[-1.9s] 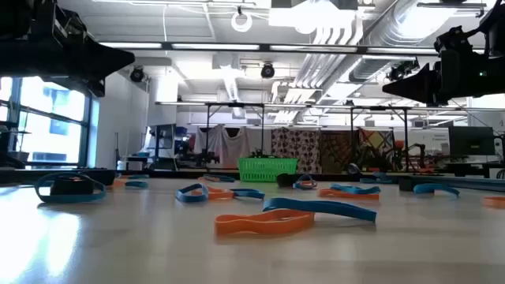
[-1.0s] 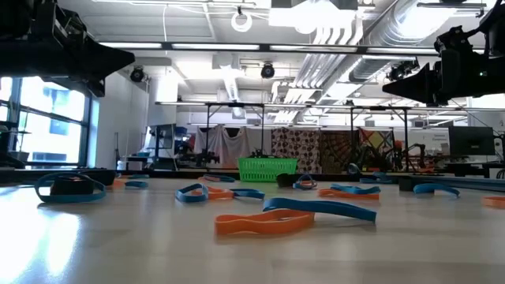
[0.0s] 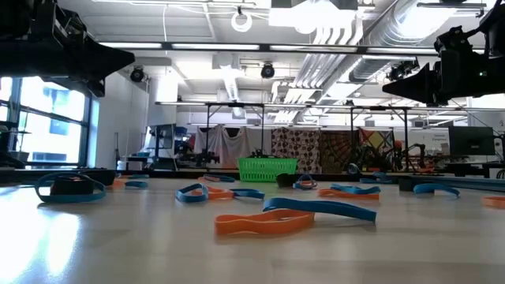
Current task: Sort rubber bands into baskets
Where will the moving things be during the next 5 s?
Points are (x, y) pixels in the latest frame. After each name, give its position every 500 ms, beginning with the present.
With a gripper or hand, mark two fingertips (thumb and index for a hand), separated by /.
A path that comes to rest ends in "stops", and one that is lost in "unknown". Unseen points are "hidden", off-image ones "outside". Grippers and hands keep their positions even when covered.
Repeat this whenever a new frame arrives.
robot's left gripper: (134, 59)/(134, 58) (134, 59)/(134, 59) (135, 60)/(135, 60) (136, 61)/(136, 61) (137, 62)/(137, 62) (137, 62)/(137, 62) (137, 57)/(137, 57) (137, 57)/(137, 57) (137, 55)/(137, 55) (135, 47)/(135, 47) (135, 48)/(135, 48)
robot's right gripper: (383, 89)/(383, 89) (383, 89)/(383, 89) (383, 85)/(383, 85) (384, 89)/(384, 89) (376, 85)/(376, 85) (346, 107)/(348, 110) (324, 119)/(327, 122) (343, 142)/(348, 142) (360, 168)/(364, 168) (360, 175)/(364, 174) (357, 184)/(362, 183)

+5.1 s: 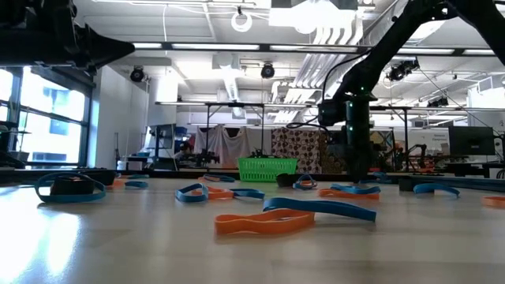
black rubber band: (353, 178) (356, 177) (357, 141) hidden hidden hidden hidden hidden hidden hidden hidden
robot's left gripper: (135, 49)/(135, 49) (136, 55)/(136, 55) (136, 56)/(136, 56) stops
robot's right gripper: (357, 184)/(361, 183) (362, 177)/(362, 177) (353, 131)/(353, 131) (426, 63)/(426, 63) outside outside outside outside outside outside outside

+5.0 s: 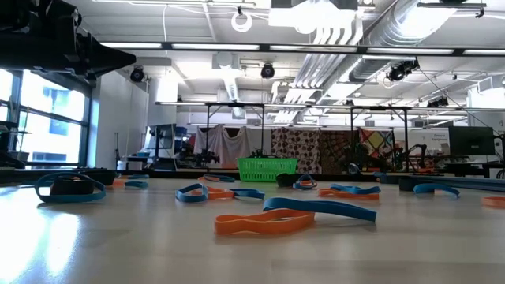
robot's left gripper: (136, 59)/(136, 59) (136, 59)/(136, 59) (138, 63)/(138, 63) (149, 79)/(149, 79) (169, 103)/(169, 103) (198, 125)/(198, 125) (208, 154)/(208, 154) (201, 172)/(202, 173) (206, 172)/(207, 174) (213, 171)/(213, 173) (211, 178)/(211, 180)
robot's right gripper: outside (498, 108)/(498, 108) (342, 122)/(342, 122) (311, 127)/(311, 127) (309, 126)/(309, 126) stops

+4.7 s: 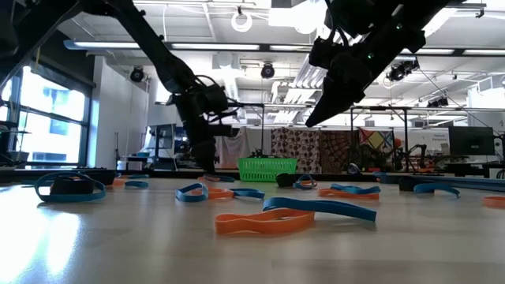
orange rubber band: (209, 178) (211, 171) (210, 154) (208, 116) (178, 79) (104, 60) (3, 24) hidden hidden hidden hidden
robot's left gripper: (212, 176)/(212, 178) (211, 174)/(211, 175) (211, 144)/(211, 144) (209, 107)/(209, 107) (187, 62)/(187, 62) (109, 63)/(109, 63) outside outside outside outside outside
robot's right gripper: (308, 125)/(308, 125) (308, 125)/(308, 125) (305, 123)/(305, 123) (285, 100)/(285, 100) (281, 93)/(281, 93) (281, 93)/(281, 93) (282, 95)/(282, 95) (282, 95)/(282, 95) (283, 97)/(283, 97) (292, 109)/(292, 109) (293, 110)/(293, 110)

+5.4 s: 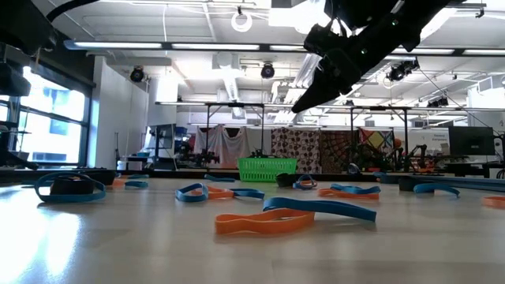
robot's left gripper: outside outside outside outside outside (5, 56)/(5, 56) (119, 98)/(119, 98) (141, 126)/(141, 126) (147, 142)/(147, 142) (140, 149)/(141, 150) (132, 161)/(135, 162)

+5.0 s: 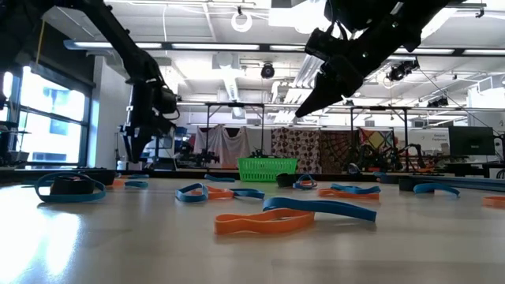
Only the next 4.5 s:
black rubber band: (125, 173) (125, 173) (125, 171) (133, 155) (165, 129) (210, 114) (242, 110) (262, 129) (263, 155) (264, 166)
human hand: outside outside outside outside outside outside outside outside (99, 13)/(67, 3) (132, 50)/(93, 21)
robot's left gripper: (132, 161)/(135, 162) (130, 170)/(133, 172) (131, 172)/(131, 172) (136, 157)/(136, 157) (170, 127)/(170, 127) (223, 107)/(223, 107) (248, 106)/(248, 106) (266, 126)/(266, 126) (266, 152)/(266, 152) (267, 154)/(267, 154)
robot's right gripper: (297, 115)/(297, 115) (297, 115)/(297, 115) (297, 116)/(297, 116) (297, 115)/(297, 115) (292, 110)/(292, 110) (286, 102)/(286, 102) (287, 101)/(287, 101) (293, 108)/(293, 108) stops

